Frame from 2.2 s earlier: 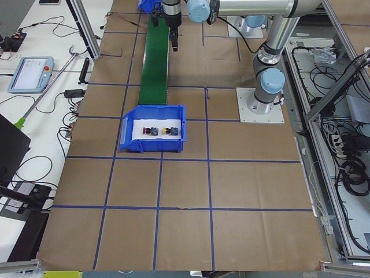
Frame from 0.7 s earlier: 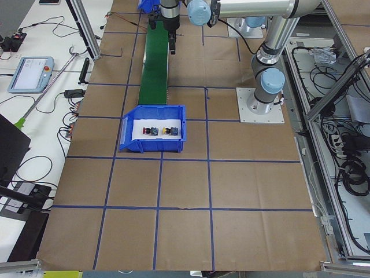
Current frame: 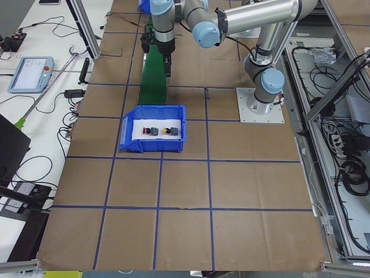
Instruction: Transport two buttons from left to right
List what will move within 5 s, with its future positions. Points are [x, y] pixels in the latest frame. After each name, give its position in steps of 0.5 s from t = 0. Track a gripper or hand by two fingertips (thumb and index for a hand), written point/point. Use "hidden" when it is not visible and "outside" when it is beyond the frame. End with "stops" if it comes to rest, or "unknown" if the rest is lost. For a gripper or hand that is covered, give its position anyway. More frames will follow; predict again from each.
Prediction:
yellow push button: [171, 131] [171, 131] [171, 131] [171, 131] [171, 131] [171, 131] [170, 131] [168, 128] [164, 122] [157, 110] [153, 98]
human hand: outside outside outside outside outside outside [38, 18]/[39, 11] [23, 27]/[26, 21] [15, 32]/[18, 28] outside outside
robot's left gripper: [169, 76]/[168, 62] [166, 102]/[166, 86] [161, 116]/[163, 100] [162, 123]/[164, 107] [166, 133]/[168, 118] [169, 137]/[170, 122] [170, 136]/[170, 124] [169, 133]/[169, 127] [164, 127]/[164, 121] [155, 115]/[156, 108] [145, 90]/[146, 84]

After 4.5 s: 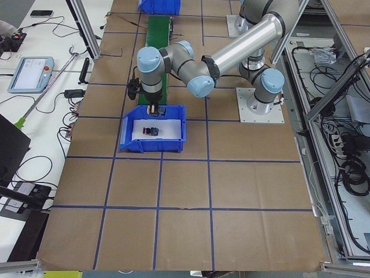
yellow push button: [157, 111] [153, 98] [149, 86] [148, 80] [151, 82] [154, 83] [154, 80] [154, 77] [154, 74] [155, 71] [155, 68]
robot's left gripper: [155, 115]/[156, 108] [145, 90]/[146, 84] [144, 83]/[144, 77] [150, 86]/[149, 81] [154, 88]/[153, 83] [149, 86]/[148, 75] [149, 73]/[148, 60] [149, 73]/[149, 61] [147, 96]/[148, 82] [149, 119]/[151, 103] [150, 123]/[151, 108]

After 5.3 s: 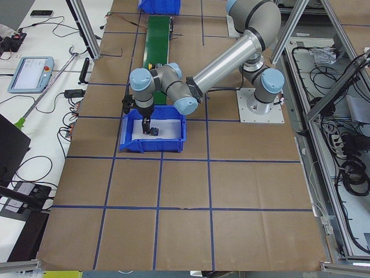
yellow push button: [155, 67] [155, 64] [156, 62] [156, 59] [156, 57] [156, 56] hidden hidden hidden hidden hidden
red push button: [150, 131] [150, 131] [150, 131] [150, 131] [149, 130] [148, 126] [147, 114] [144, 102] [143, 91] [145, 88] [147, 85]
robot's left gripper: [148, 129]/[150, 115] [149, 135]/[151, 121] [150, 138]/[151, 124] [149, 138]/[151, 124] [148, 134]/[149, 128] [145, 129]/[146, 123] [145, 116]/[146, 109] [142, 106]/[143, 100] [141, 88]/[142, 82] [144, 82]/[145, 77] [146, 88]/[146, 83]

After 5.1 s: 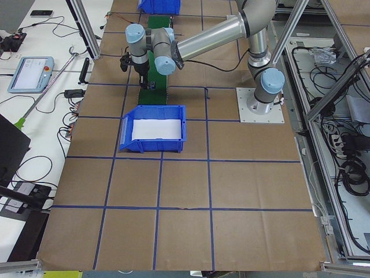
red push button: [147, 85] [150, 87] [152, 88] [153, 86] [153, 83] [153, 81] [153, 79] [154, 76] [154, 74] [154, 72] [155, 69]
robot's left gripper: [146, 88]/[146, 83] [150, 91]/[150, 86] [150, 93]/[151, 85] [146, 89]/[148, 77] [150, 70]/[152, 57] [159, 54]/[160, 42] [168, 54]/[169, 42] stops
robot's right gripper: outside outside outside outside [158, 4]/outside [151, 18]/[151, 11] [152, 25]/[152, 18] [156, 29]/[157, 22] [158, 28]/[158, 22] [155, 17]/[156, 14] outside

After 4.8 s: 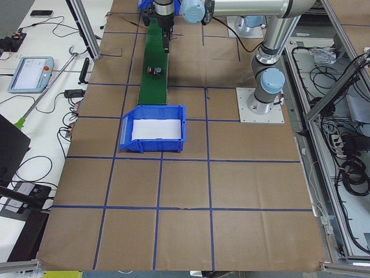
red push button: [154, 71] [155, 68] [155, 65] [155, 63] [155, 60] [156, 58] [156, 57] [156, 54] [156, 52] [156, 50] [156, 48]
robot's right gripper: outside outside outside outside [167, 1]/outside [169, 1]/outside [169, 1]/outside outside outside outside outside

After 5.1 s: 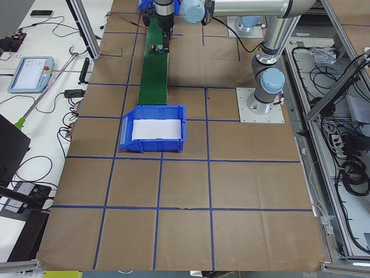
red push button: [156, 48] [157, 46] [157, 44] [157, 42] [157, 40] [157, 38] [157, 36] [157, 34] [158, 32] [158, 31] [158, 29]
robot's right gripper: outside outside [163, 7]/outside [161, 11]/[161, 4] [159, 14]/[160, 7] [158, 17]/[159, 10] [155, 20]/[157, 12] [155, 22]/[157, 14] [156, 28]/[159, 21] [156, 31]/[158, 24] [156, 33]/[158, 27]

